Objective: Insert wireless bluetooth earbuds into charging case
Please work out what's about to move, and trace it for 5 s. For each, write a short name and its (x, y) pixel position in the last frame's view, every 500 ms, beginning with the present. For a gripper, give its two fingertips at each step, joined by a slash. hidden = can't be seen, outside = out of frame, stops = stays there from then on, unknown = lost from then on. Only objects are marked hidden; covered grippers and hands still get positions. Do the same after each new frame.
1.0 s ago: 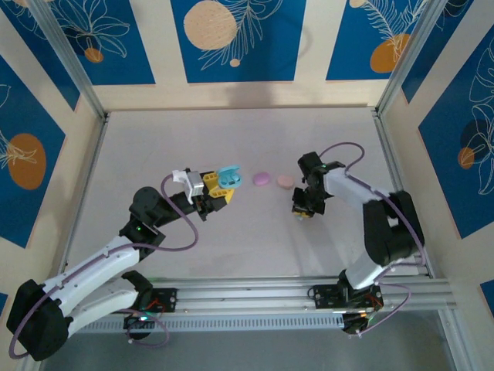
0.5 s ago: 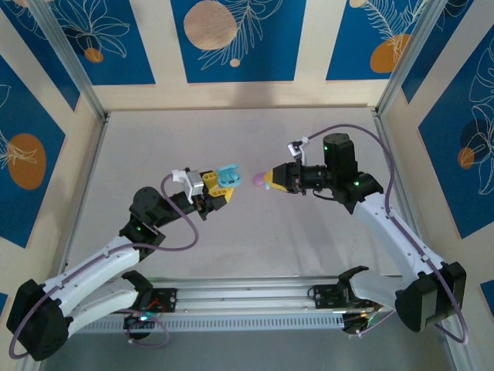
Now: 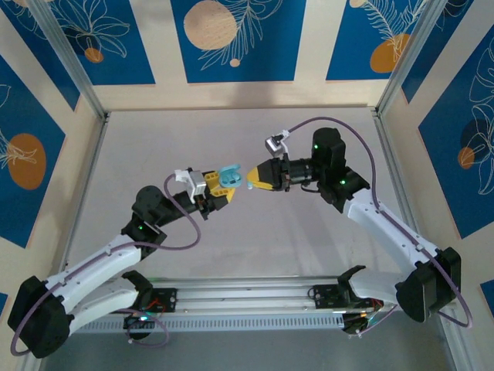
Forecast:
light blue earbud: (249, 185) (231, 181) (226, 180) stops
robot's right gripper: (247, 169)/(248, 171) (229, 164)/(231, 165) (228, 165)/(230, 166) (227, 166)/(232, 167) (228, 166)/(234, 167) (229, 168)/(235, 169) (230, 168)/(236, 169) (234, 166)/(238, 166) (229, 163)/(234, 163) (230, 168)/(235, 168) (254, 148)/(264, 149)

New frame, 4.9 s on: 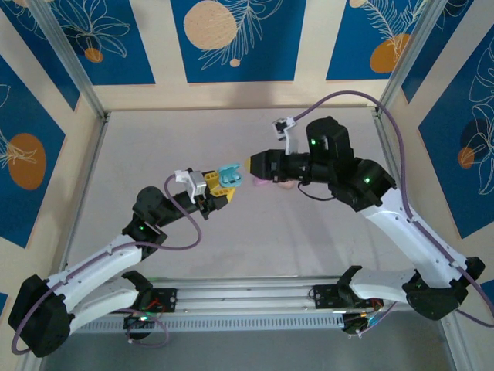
blue charging case: (229, 175) (231, 179) (232, 182) (234, 185) (233, 184) (233, 183) (246, 187) (263, 196) (263, 206) (269, 209) (269, 209)
robot's left gripper: (228, 177)/(233, 186) (230, 180)/(234, 189) (230, 181)/(234, 190) (231, 182)/(235, 192) (230, 181)/(235, 191) (231, 180)/(235, 190) (228, 175)/(239, 197) (209, 169)/(229, 188) (196, 168)/(220, 184) (187, 168)/(215, 179) (132, 176)/(161, 171)
robot's right gripper: (251, 154)/(259, 154) (239, 144)/(251, 147) (236, 165)/(248, 168) (236, 170)/(246, 174) (233, 177)/(238, 182) (232, 176)/(235, 180) (246, 175)/(248, 179) (265, 192)/(269, 197) (264, 200)/(269, 205) (287, 193)/(300, 200) (329, 188)/(347, 192)

